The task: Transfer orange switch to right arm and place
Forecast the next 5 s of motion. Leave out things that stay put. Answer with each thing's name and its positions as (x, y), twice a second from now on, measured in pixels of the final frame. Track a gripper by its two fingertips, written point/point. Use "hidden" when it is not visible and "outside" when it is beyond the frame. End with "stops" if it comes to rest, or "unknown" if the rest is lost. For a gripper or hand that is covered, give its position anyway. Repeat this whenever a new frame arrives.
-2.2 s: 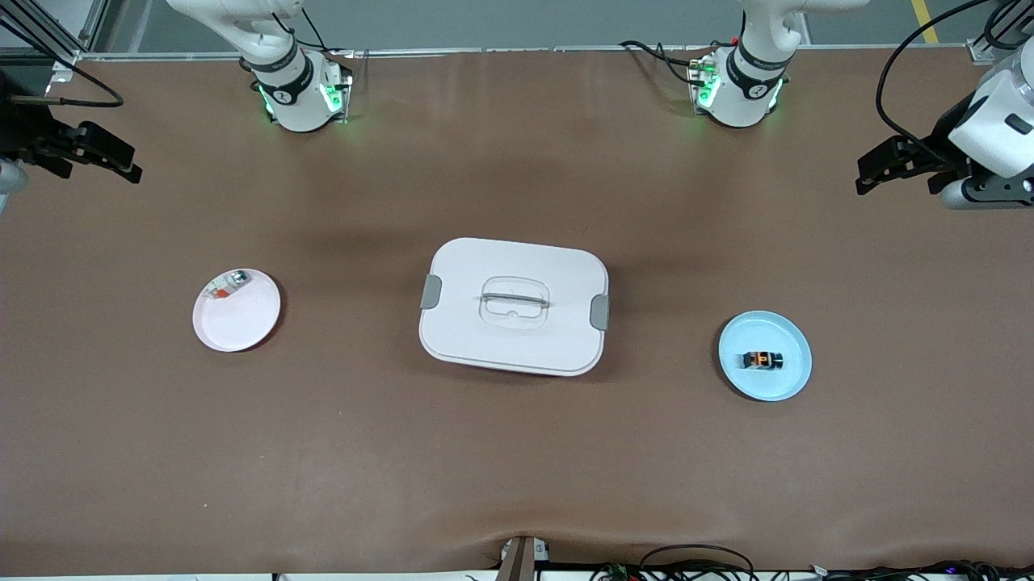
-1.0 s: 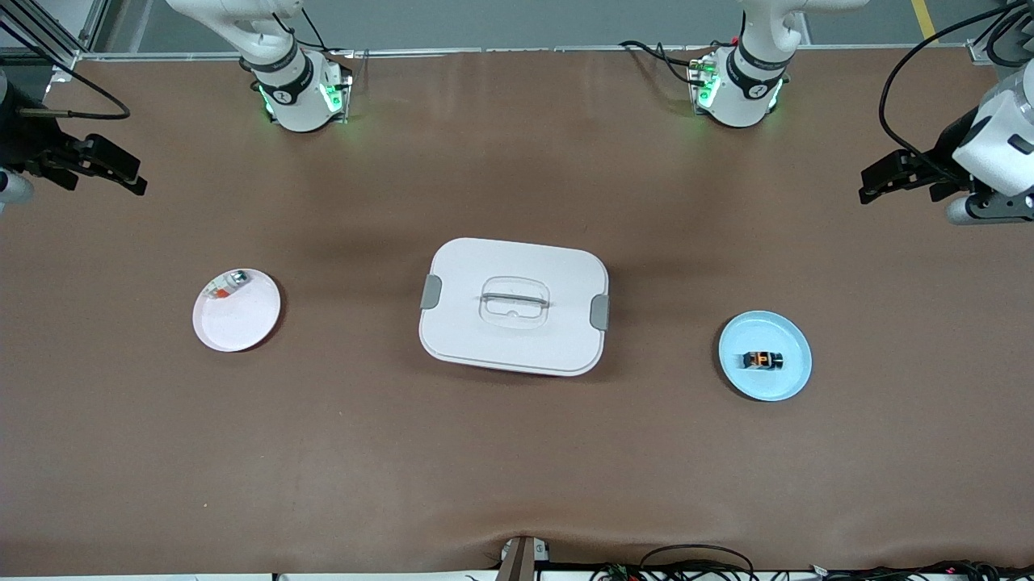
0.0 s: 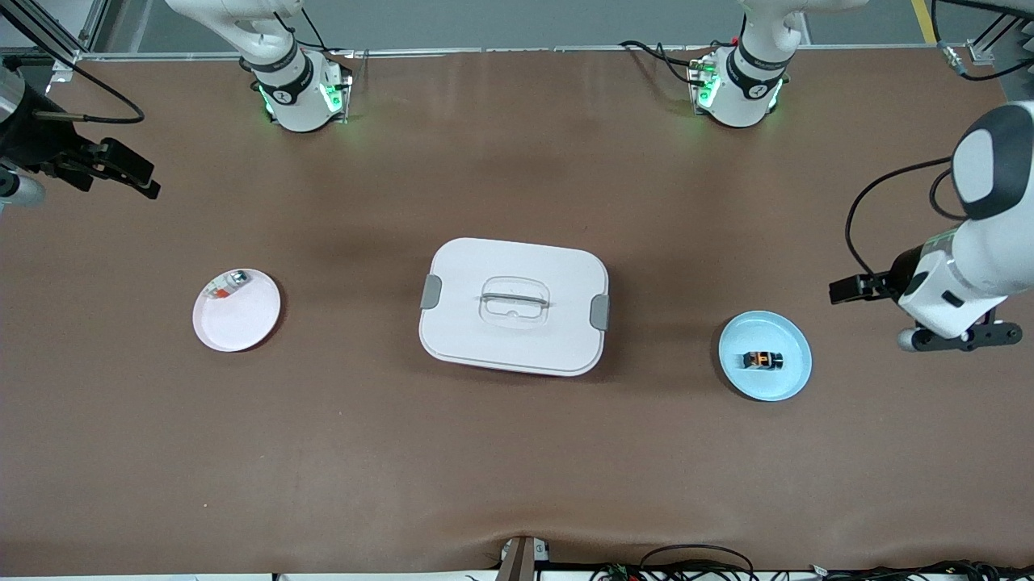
robot's left gripper: (835, 298)/(892, 293) (806, 330)/(858, 329) (784, 342)/(833, 348) (760, 354)/(806, 359) (751, 350)/(795, 356) (746, 357)/(789, 363) (743, 361)/(785, 366) (746, 362)/(778, 365) (750, 365)/(783, 368) (766, 364)/(800, 363) (753, 341)/(787, 328)

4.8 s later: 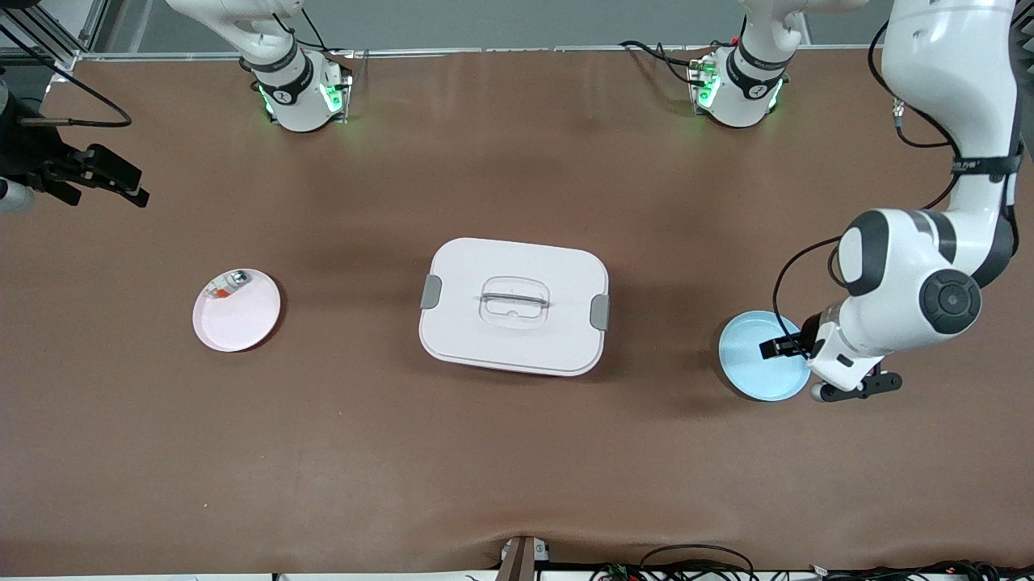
orange and black switch: (777, 347) (740, 333) (694, 321) (631, 294) (559, 268) (504, 235) (468, 207) (444, 202) (434, 204) (431, 202) (427, 199)
robot's left gripper: (767, 353)/(801, 347) (731, 340)/(764, 321) (689, 334)/(712, 303) (622, 304)/(637, 267) (555, 287)/(558, 246) (497, 254)/(500, 213) (463, 231)/(468, 190) (443, 222)/(448, 181) (432, 224)/(438, 184) stops
robot's right gripper: (81, 200)/(144, 201) (81, 200)/(141, 202) (82, 200)/(142, 202) (82, 204)/(142, 206) (95, 228)/(152, 229) (130, 263)/(181, 263) (206, 259)/(240, 252) (239, 255)/(268, 247) (258, 257)/(281, 245) (319, 252)/(339, 230) (313, 224)/(330, 195)

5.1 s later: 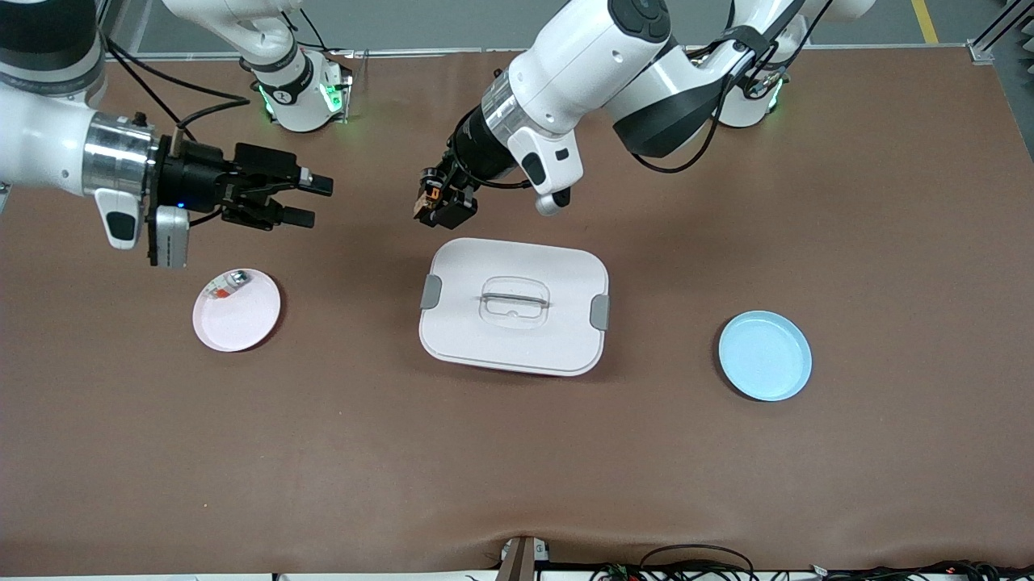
orange and black switch: (427, 199) (427, 199) (427, 199) (427, 199) (427, 199) (427, 200) (428, 201) (426, 204) (414, 214) (402, 224) (379, 235)
robot's left gripper: (425, 220)/(433, 181) (425, 220)/(433, 181) (426, 220)/(433, 181) (426, 221)/(433, 181) (426, 221)/(433, 181) (426, 221)/(434, 181) (427, 222)/(434, 182) (427, 222)/(434, 183) (428, 225)/(437, 178) (431, 229)/(440, 176) (451, 235)/(458, 181)
robot's right gripper: (317, 219)/(335, 189) (394, 208)/(422, 181) (407, 210)/(435, 185) (409, 212)/(438, 188) (421, 216)/(451, 192) (434, 214)/(452, 199) (437, 219)/(451, 208) (438, 219)/(451, 208) (440, 220)/(453, 209) (427, 235)/(441, 219) (387, 249)/(402, 230)

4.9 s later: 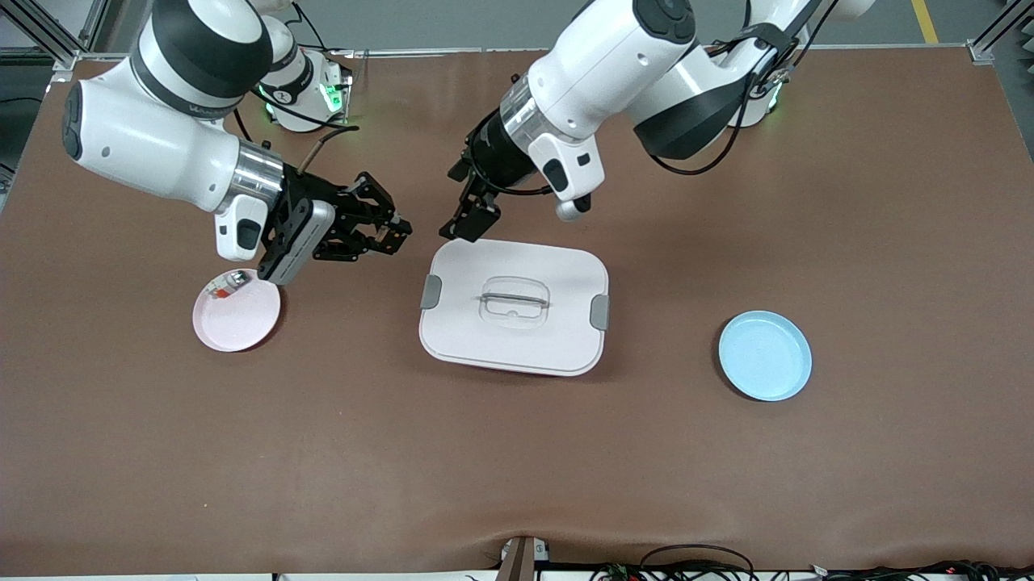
orange and black switch: (393, 232) (321, 248) (249, 266) (221, 279) (223, 289) (229, 297) (234, 303) (239, 308) stops
robot's left gripper: (444, 233)/(451, 179) (485, 228)/(495, 176) (546, 206)/(562, 159) (663, 203)/(686, 156) (743, 199)/(781, 164) (799, 197)/(858, 186) (866, 210)/(929, 208) (879, 260)/(938, 257) (867, 273)/(925, 269) (859, 275)/(918, 273) (851, 275)/(910, 273)
robot's right gripper: (395, 247)/(410, 229) (322, 262)/(335, 241) (249, 278)/(258, 256) (221, 283)/(227, 261) (228, 297)/(233, 277) (233, 304)/(238, 286) (243, 315)/(248, 298) (250, 316)/(255, 299) (253, 315)/(257, 298) (252, 317)/(256, 301) (244, 330)/(254, 292)

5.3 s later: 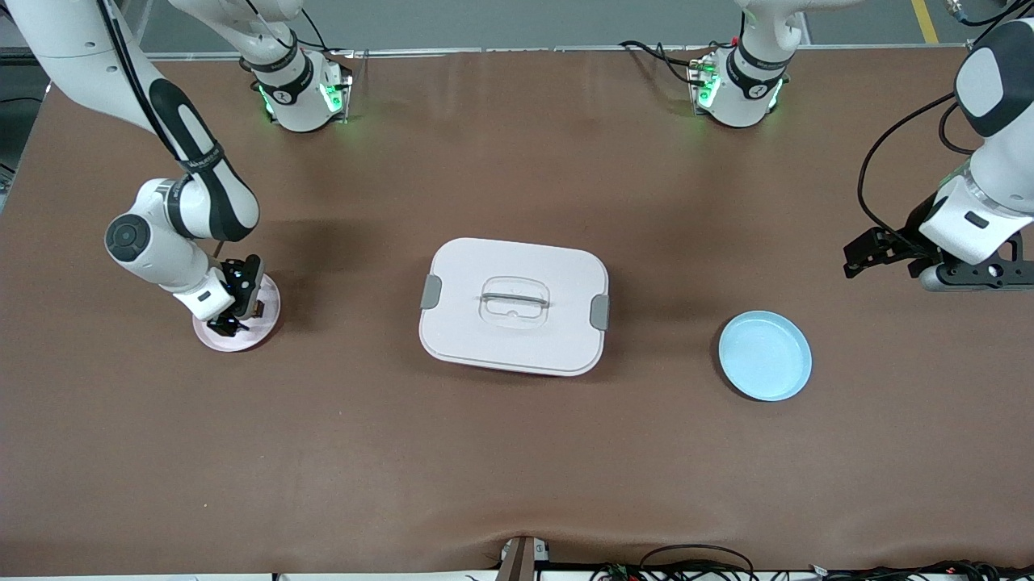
robot's left gripper: (850, 273)/(909, 272) (841, 272)/(900, 273) (870, 256)/(935, 256) (875, 229)/(941, 229) (882, 220)/(950, 220) stops
robot's right gripper: (242, 328)/(253, 289) (242, 316)/(255, 277) (228, 300)/(247, 261) (219, 282)/(249, 251) (202, 262)/(246, 242) (162, 248)/(213, 237) (101, 230)/(159, 223) (70, 219)/(128, 213) (107, 216)/(167, 203) (112, 217)/(176, 204) (102, 216)/(163, 204)

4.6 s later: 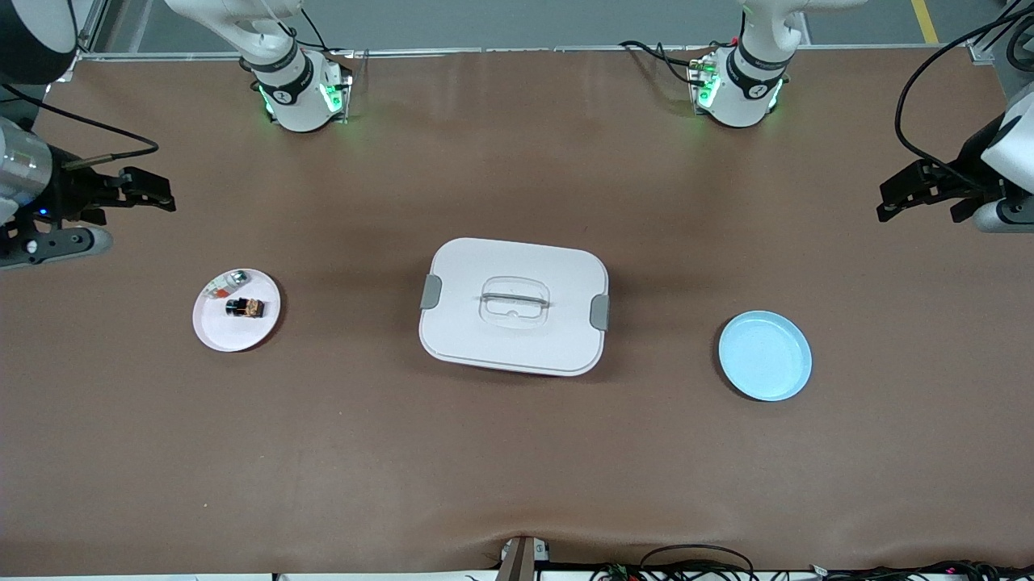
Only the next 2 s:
robot's right gripper: (107, 217)/(171, 204) (97, 216)/(158, 205) (89, 214)/(151, 207) (85, 212)/(147, 205) (91, 204)/(153, 201)

